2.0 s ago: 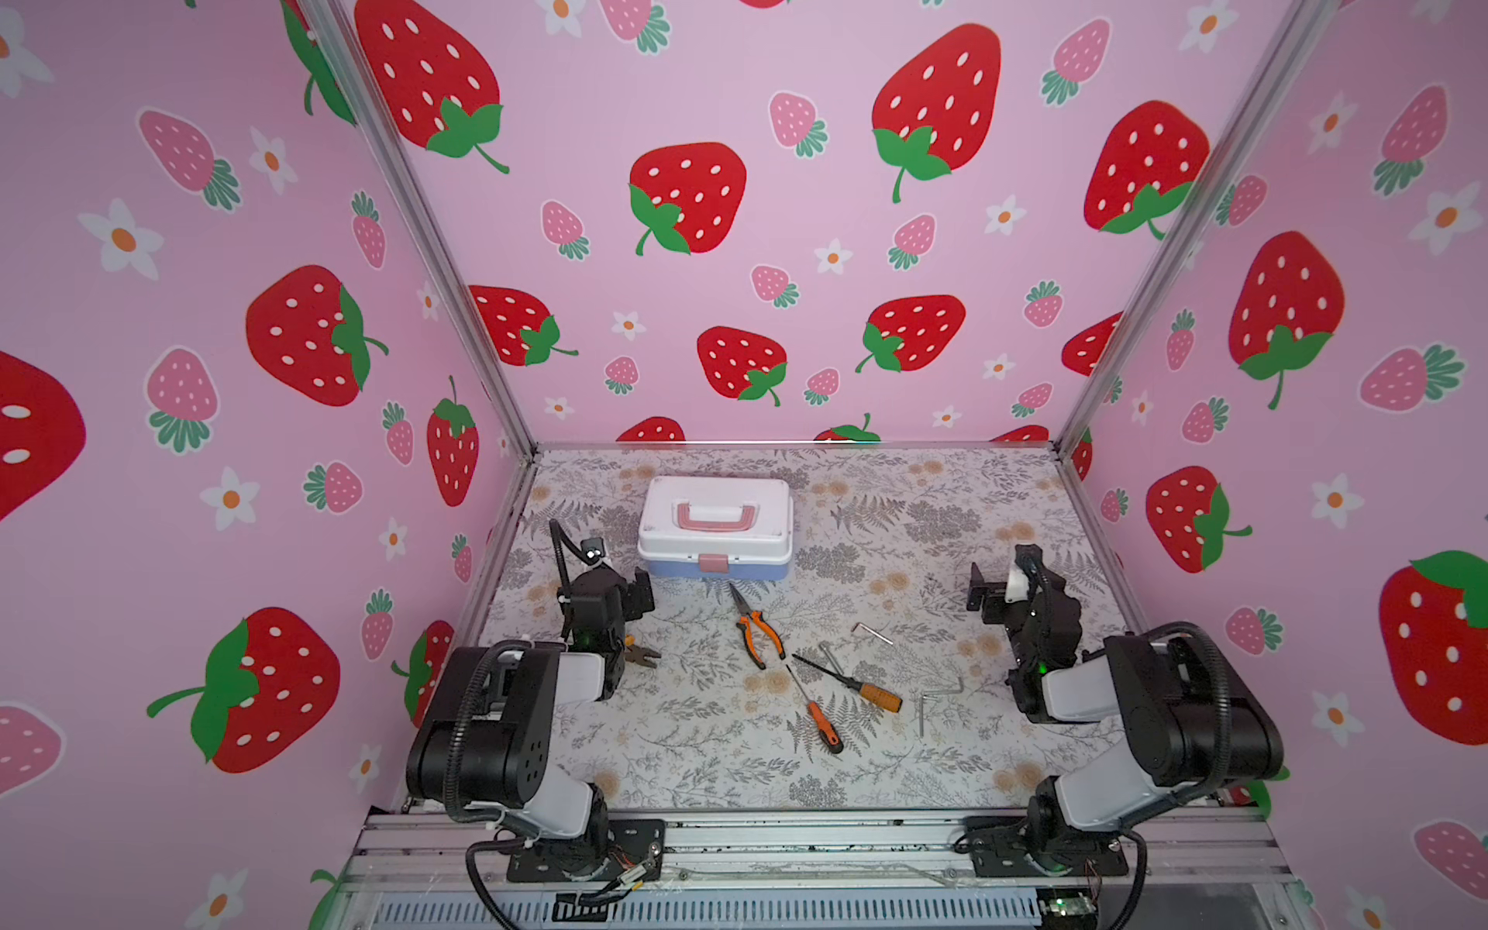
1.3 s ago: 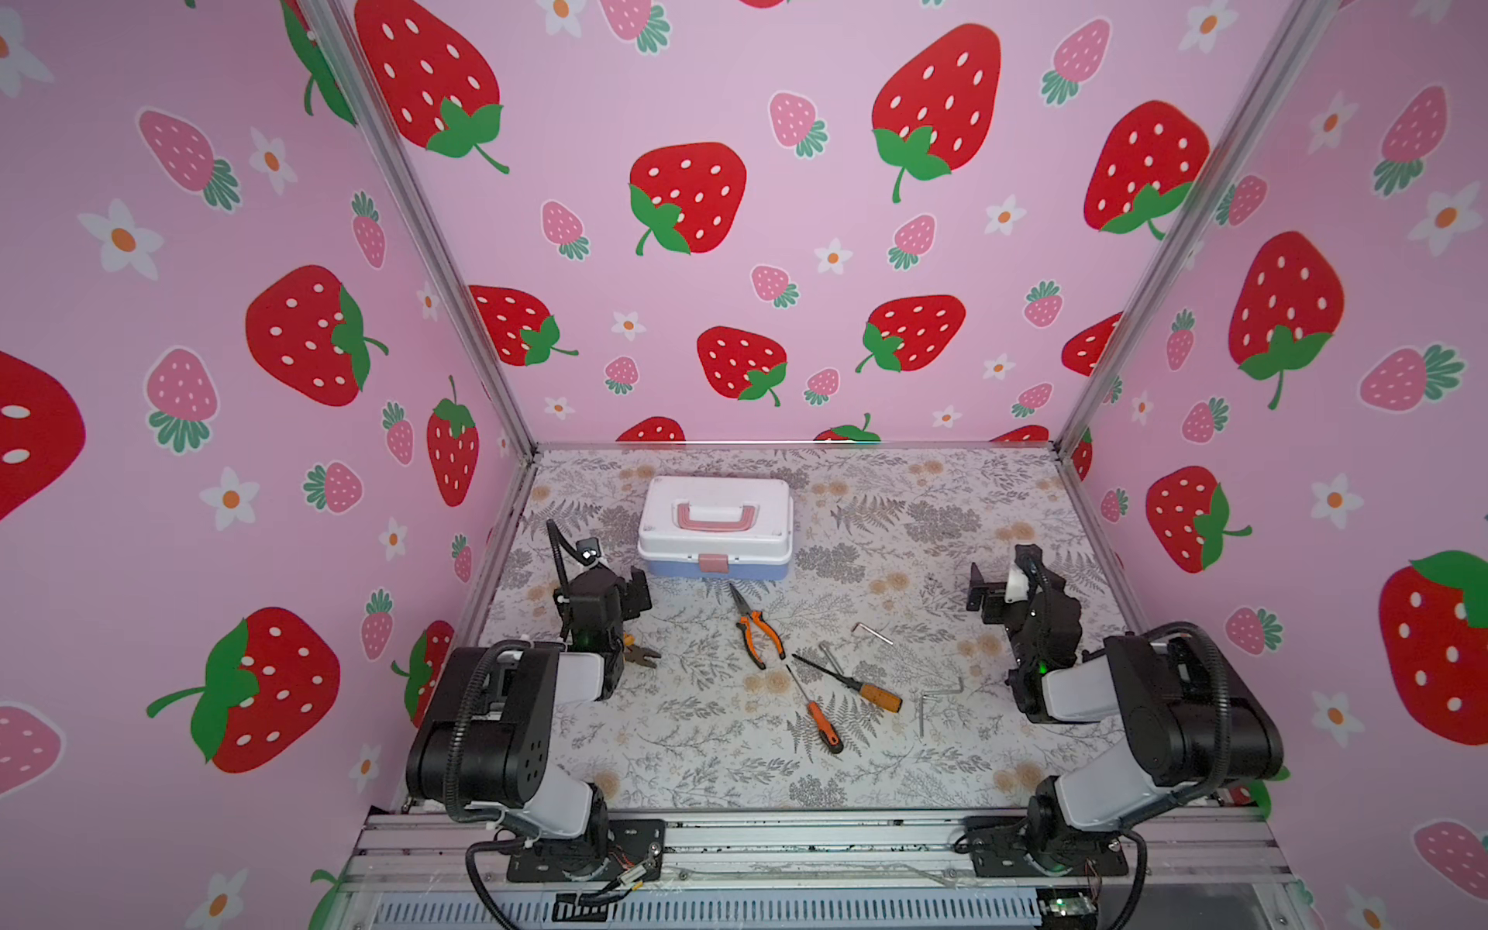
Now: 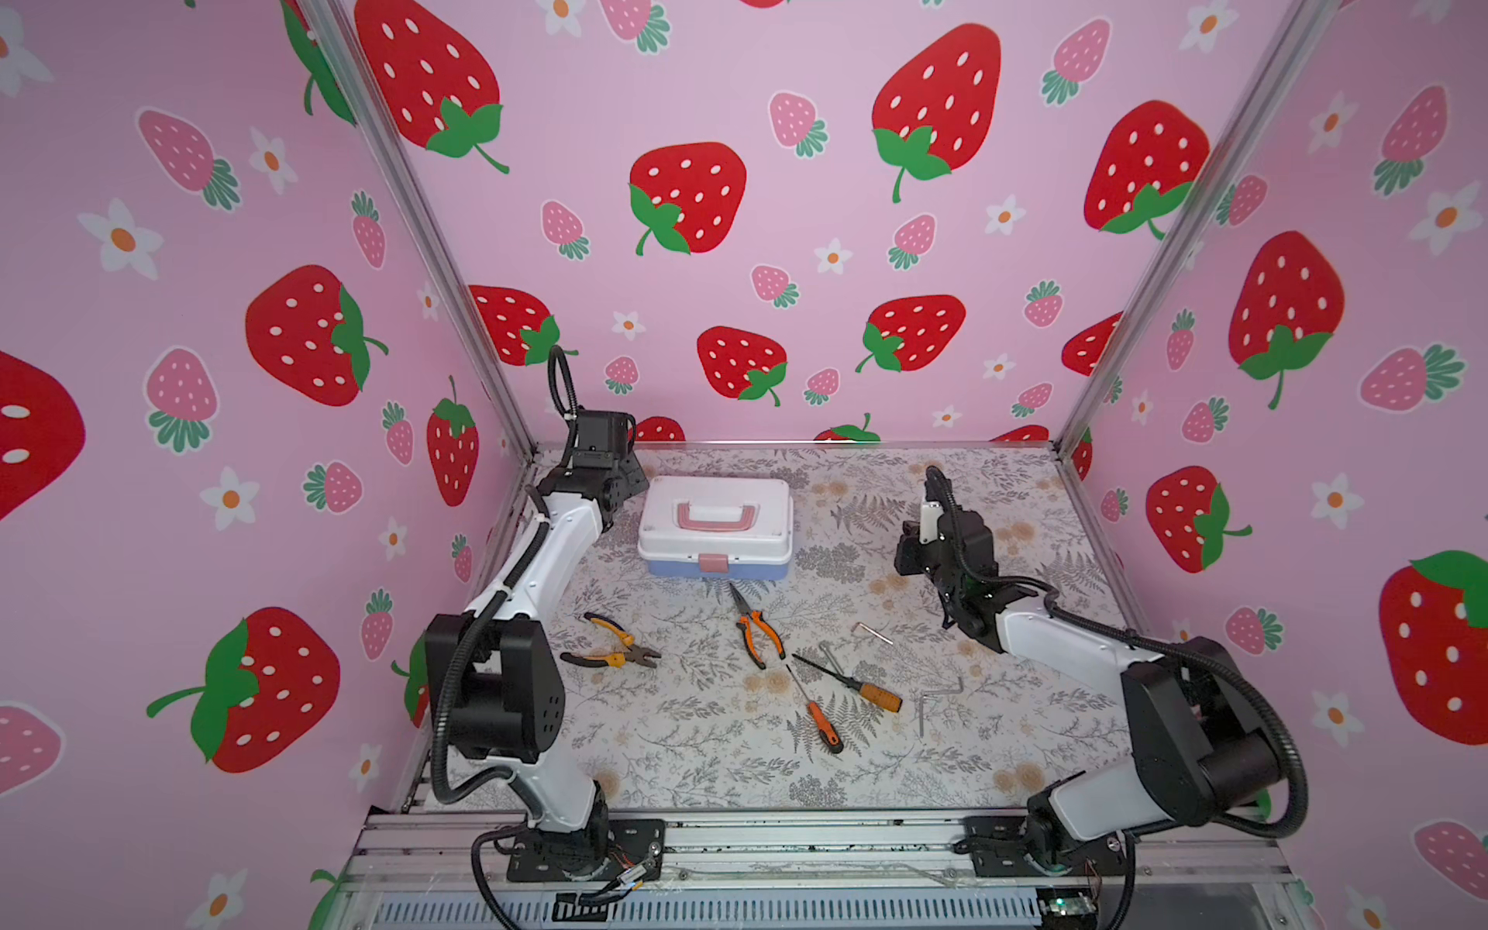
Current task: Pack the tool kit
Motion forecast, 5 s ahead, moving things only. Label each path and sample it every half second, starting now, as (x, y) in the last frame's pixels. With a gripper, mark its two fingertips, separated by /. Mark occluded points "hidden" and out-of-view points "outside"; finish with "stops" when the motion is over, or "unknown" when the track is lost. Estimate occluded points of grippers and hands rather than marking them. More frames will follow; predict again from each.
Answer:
white and blue toolbox: (716, 528) (716, 528) (780, 522) (833, 519) (837, 518) (839, 524) (856, 542) (889, 565) (867, 567) stops
metal hex key: (872, 632) (872, 632) (872, 632) (872, 632) (872, 632) (872, 632) (884, 641) (914, 663) stops
robot's left gripper: (599, 483)/(622, 472) (629, 517)/(662, 499) (696, 537)/(728, 517) (802, 533)/(838, 521) (765, 435)/(770, 434) (771, 490)/(771, 490) (825, 537)/(826, 536) (824, 505)/(859, 501) (829, 538)/(875, 544) (823, 535)/(878, 547) (830, 538)/(883, 557)
robot's right gripper: (908, 524)/(908, 524) (860, 549)/(860, 549) (856, 554)/(859, 554) (885, 539)/(891, 539) (913, 549)/(913, 549) (919, 555)/(919, 555) (928, 552)/(930, 553) (943, 556)/(945, 558) (909, 574)/(910, 574) (910, 575)/(912, 576) (914, 578)/(921, 581)

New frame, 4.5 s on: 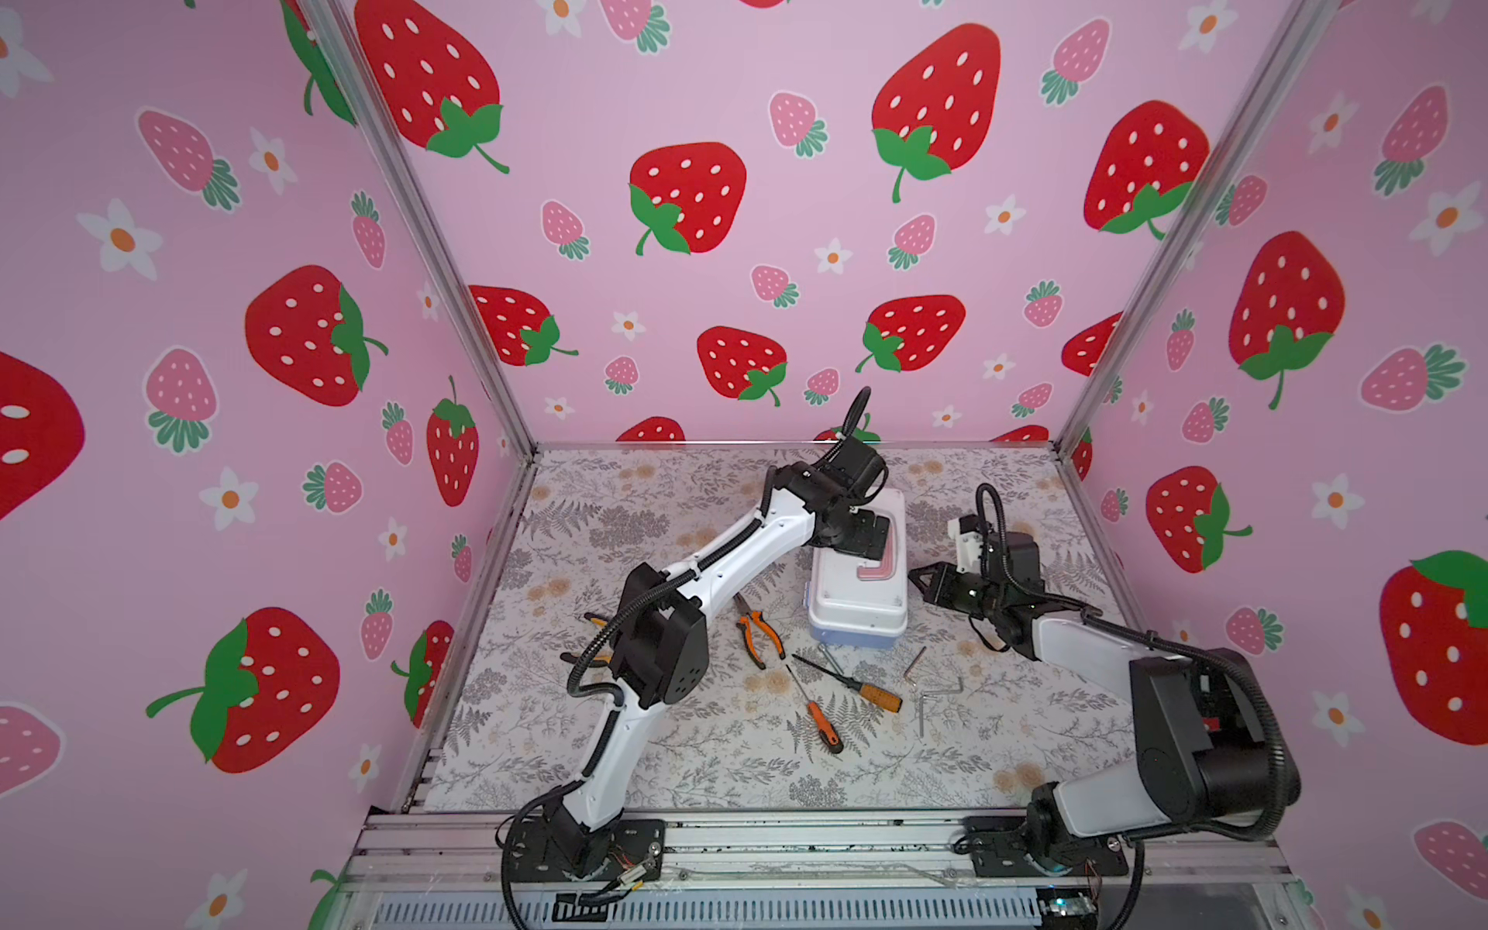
robot's left gripper: (823, 536)/(877, 547) (830, 539)/(883, 557) (832, 535)/(870, 544) (820, 535)/(868, 539) (827, 533)/(881, 547) (823, 534)/(869, 548) (816, 532)/(857, 539) (828, 530)/(858, 533) (792, 530)/(846, 538) (802, 533)/(856, 540) (807, 535)/(850, 539)

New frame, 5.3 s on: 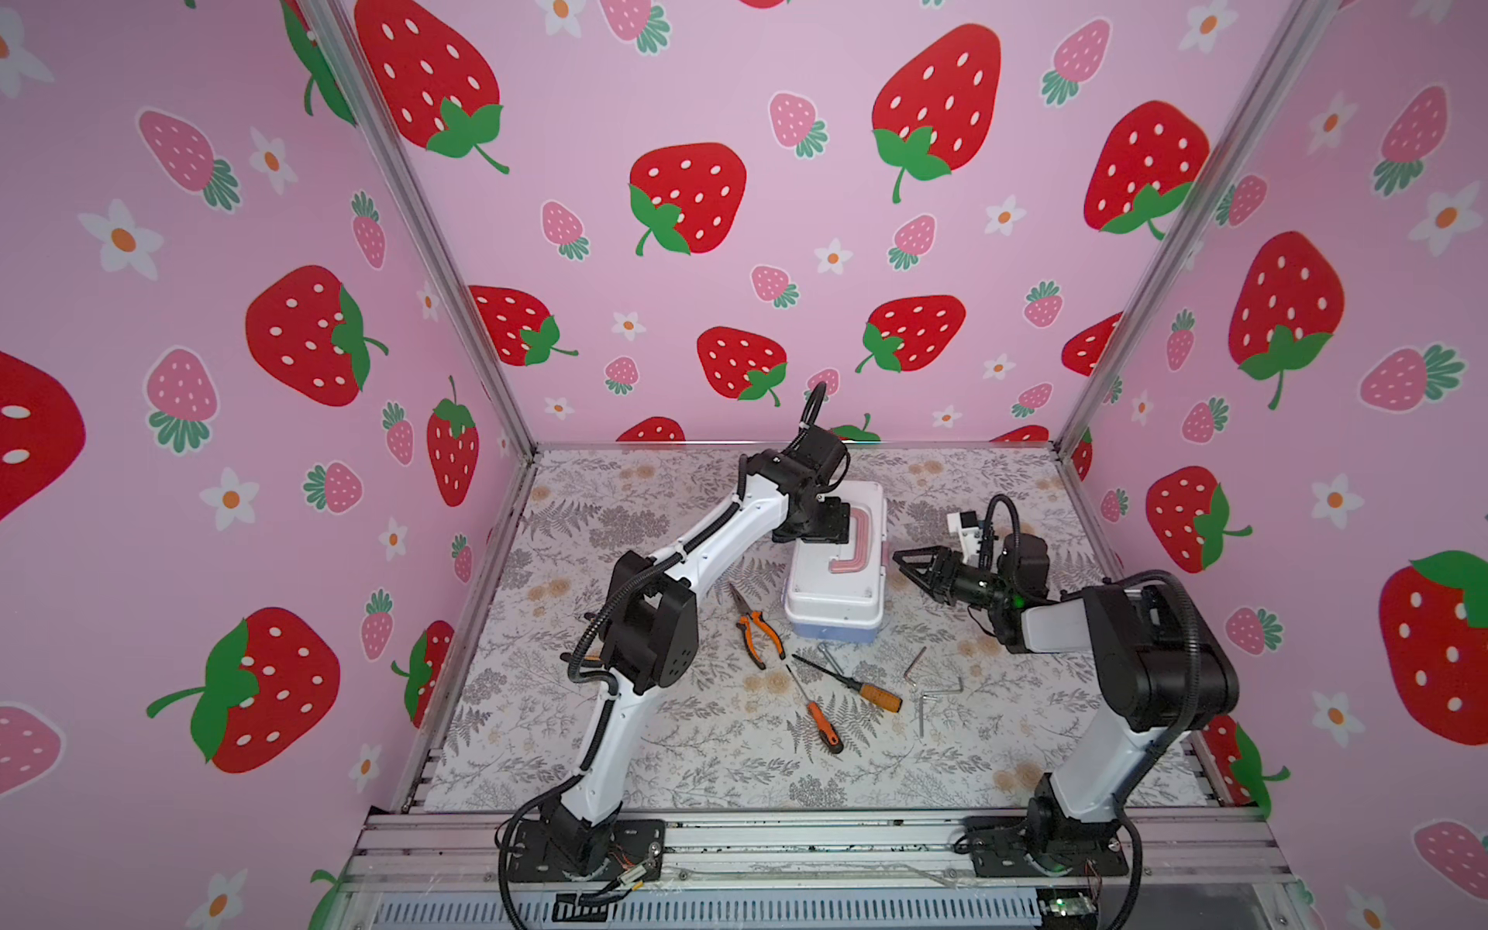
robot's right gripper: (895, 555)/(900, 569) (880, 550)/(881, 566) (881, 547)/(879, 560) (890, 535)/(896, 541) (923, 524)/(934, 530) (896, 554)/(909, 564) (877, 549)/(885, 558) (875, 545)/(879, 554) (871, 539)/(873, 548) (870, 520)/(870, 528) (879, 531)/(886, 541)

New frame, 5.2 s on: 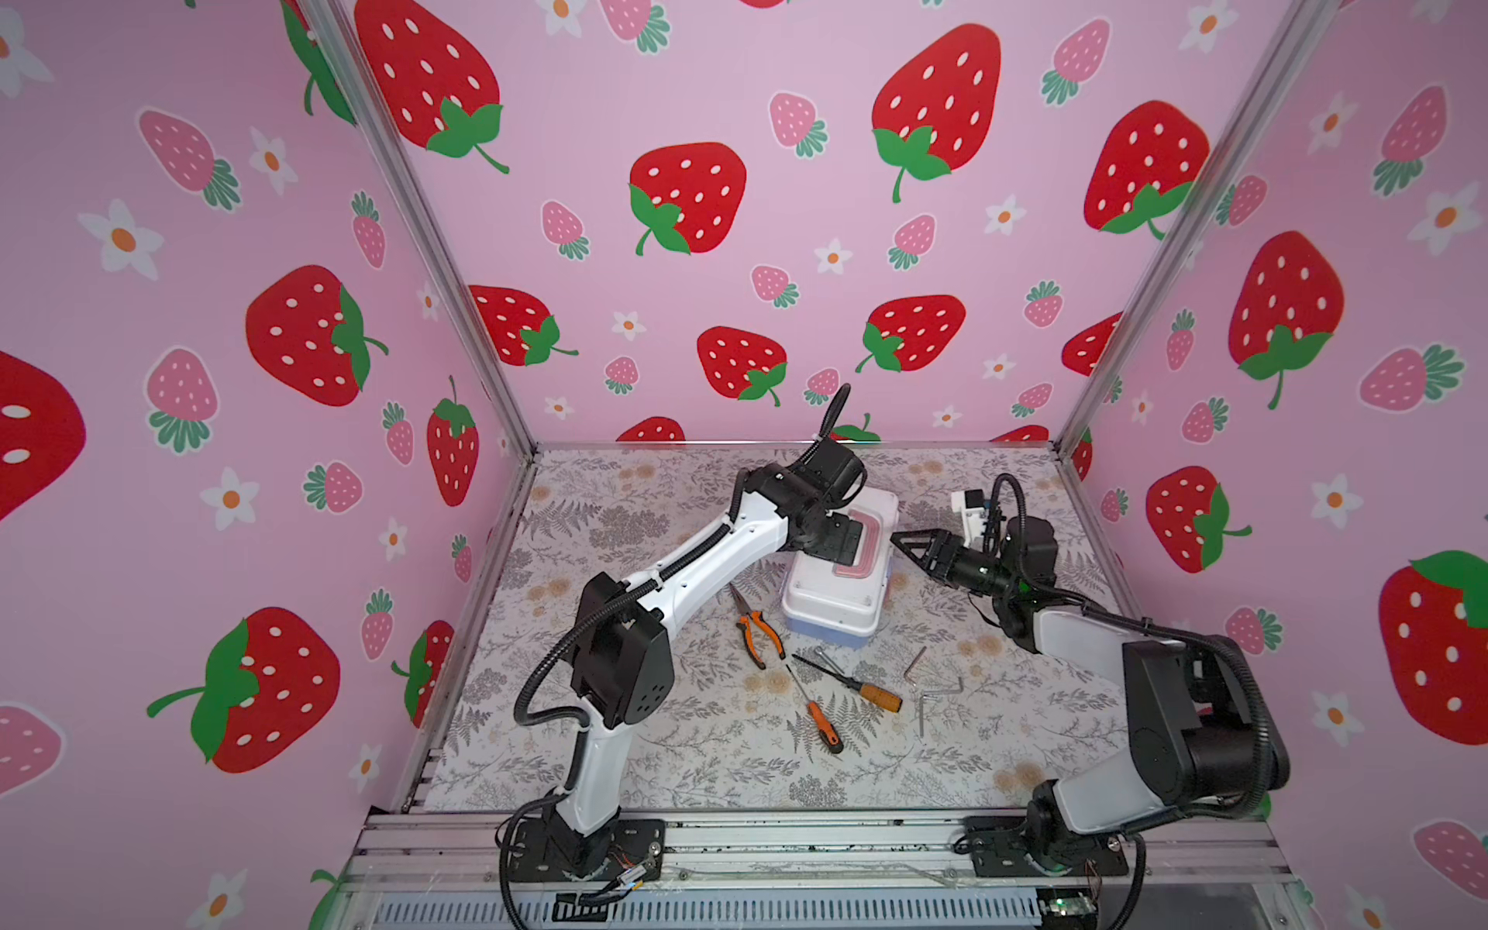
robot's left gripper: (791, 533)/(846, 549) (804, 546)/(854, 558) (802, 545)/(853, 553) (809, 544)/(851, 551) (803, 537)/(843, 535) (805, 539)/(845, 535) (796, 531)/(848, 528) (820, 501)/(882, 521) (837, 553)/(890, 589) (828, 557)/(865, 586) (818, 546)/(855, 565)
robot's right gripper: (891, 536)/(900, 548) (894, 543)/(904, 555) (895, 543)/(905, 556) (894, 543)/(905, 556) (895, 541)/(905, 554) (877, 538)/(885, 552) (874, 530)/(879, 543) (875, 526)/(878, 539) (872, 522)/(875, 533) (872, 522)/(875, 533) (900, 510)/(913, 519)

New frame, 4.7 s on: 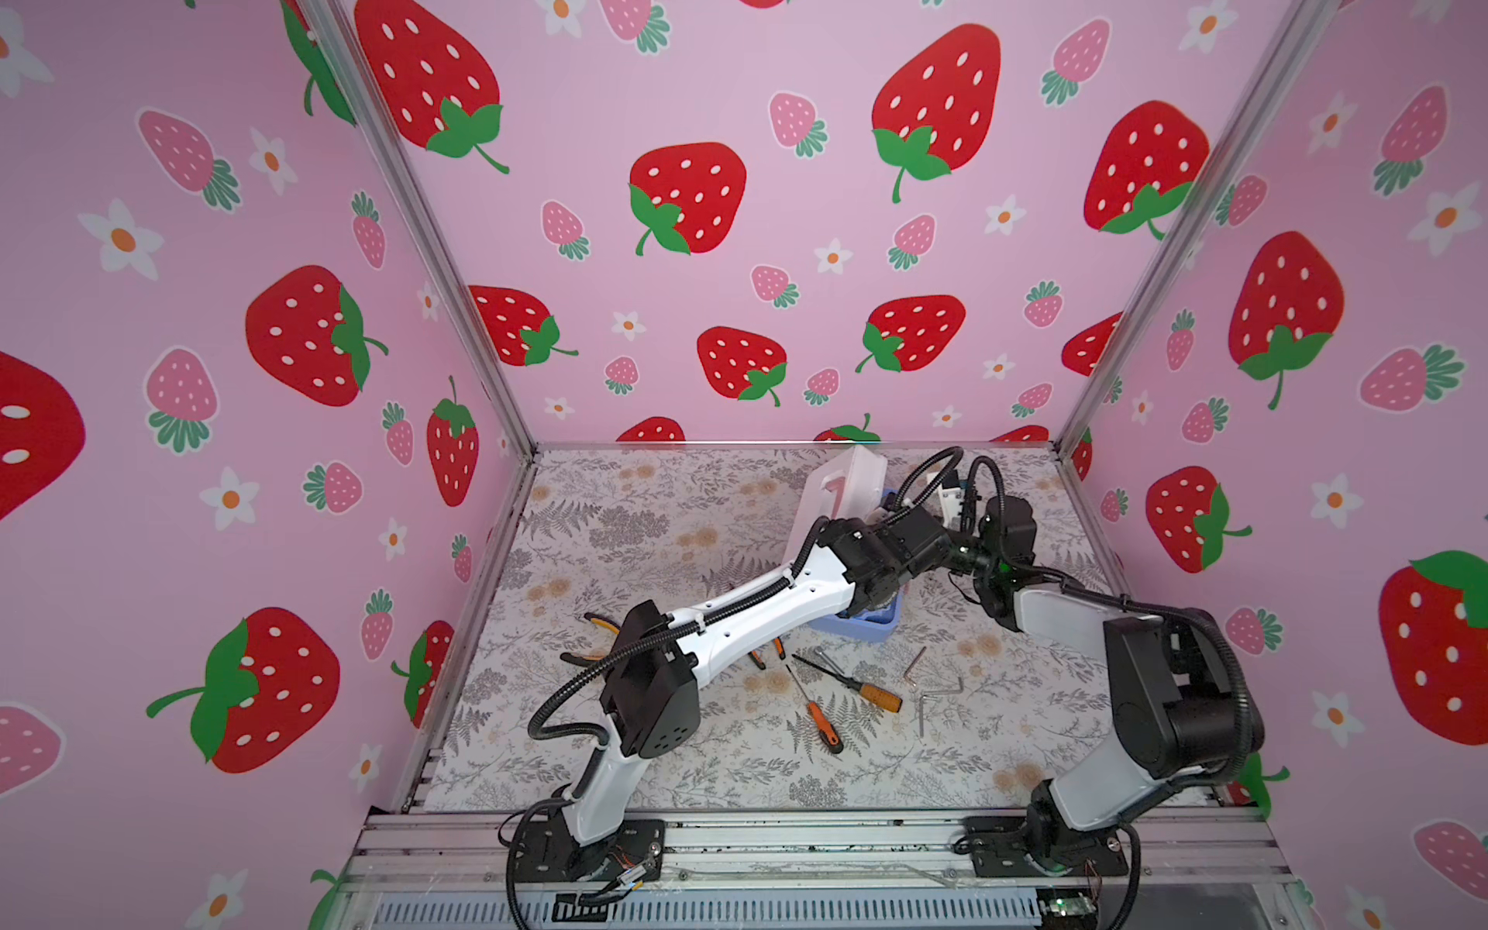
white and blue toolbox: (846, 546) (853, 544) (853, 539) (849, 525) (844, 510) (837, 501) (828, 502) stops
robot's left gripper: (824, 550)/(860, 574) (804, 543)/(842, 557) (786, 543)/(825, 548) (776, 540)/(818, 534) (771, 517)/(808, 500) (758, 520)/(793, 501) (743, 533)/(778, 511) (712, 542)/(750, 516) (674, 529)/(720, 504) (654, 584)/(700, 565) (699, 651)/(745, 644)
robot's right gripper: (873, 520)/(878, 531) (913, 525)/(932, 535) (905, 567)/(925, 576) (901, 556)/(919, 564) (900, 530)/(918, 539) (897, 517)/(920, 529) (895, 513)/(917, 525) (893, 527)/(916, 539) (898, 531)/(922, 544) (943, 496)/(974, 507) (878, 594)/(899, 591)

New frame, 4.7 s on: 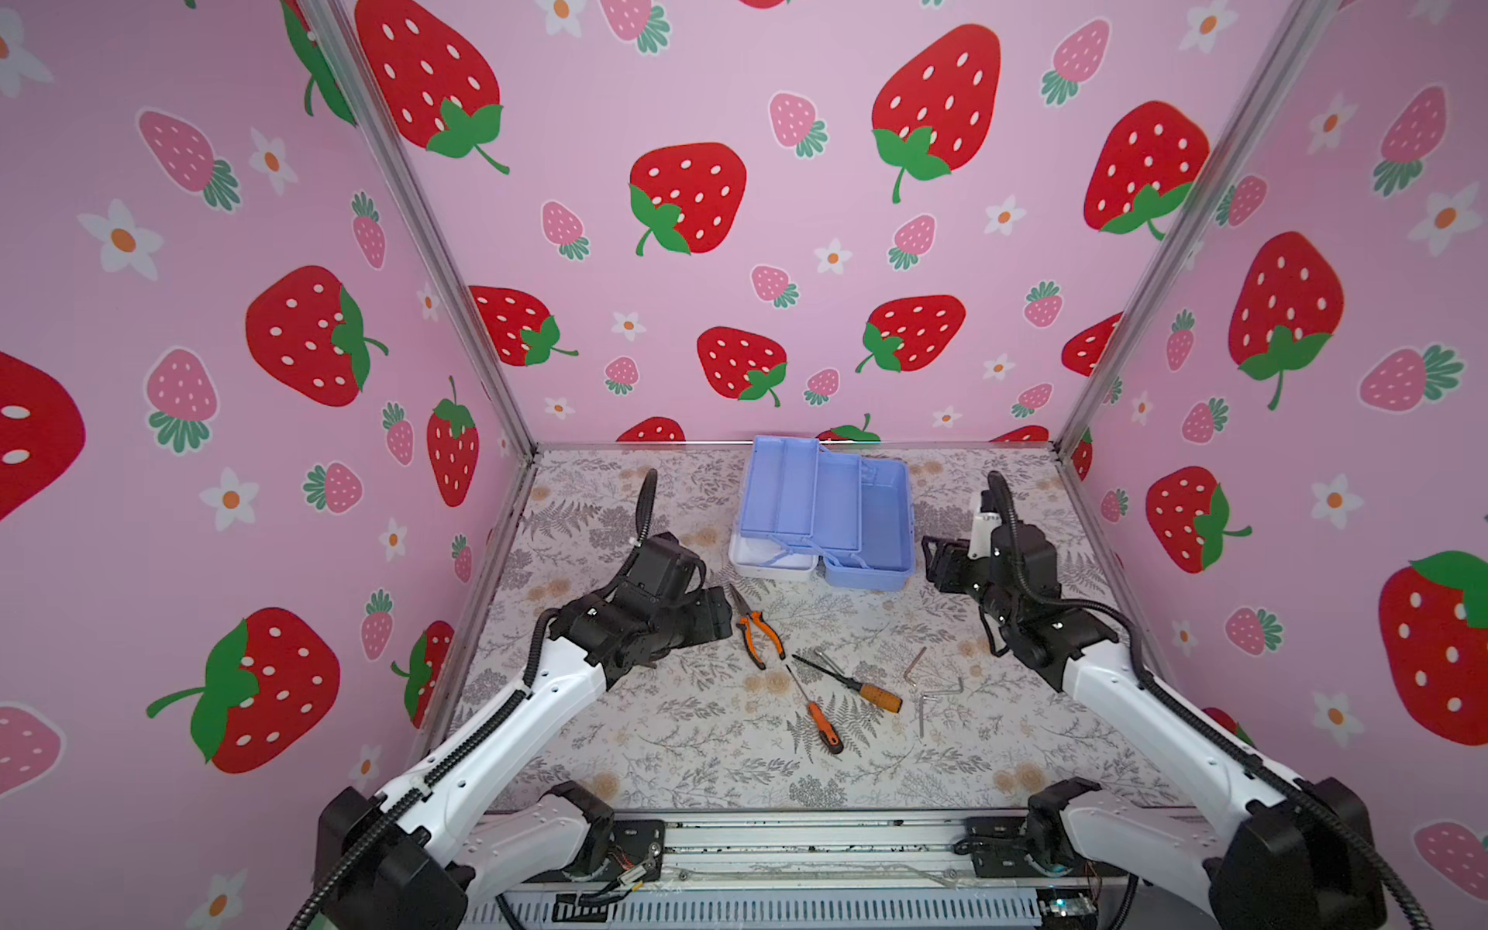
orange-handled long-nose pliers: (756, 628) (756, 628) (756, 628) (766, 625) (775, 622) (783, 620) (808, 597) (861, 547) (877, 518) hidden (856, 523)
robot's left gripper: (678, 619)/(726, 608) (713, 659)/(752, 653) (743, 654)/(765, 650) (755, 651)/(760, 650) (755, 653)/(761, 652) (756, 649)/(762, 649) (763, 586)/(808, 584) (708, 563)/(760, 555) (695, 579)/(743, 567) (703, 590)/(749, 577) (714, 600)/(758, 588)
robot's right gripper: (927, 536)/(958, 542) (854, 614)/(875, 609) (843, 624)/(866, 618) (837, 627)/(861, 619) (784, 632)/(808, 621) (779, 636)/(783, 634) (804, 575)/(809, 573) (907, 534)/(914, 535) (883, 524)/(889, 525) (852, 524)/(857, 525) (845, 514)/(861, 516)

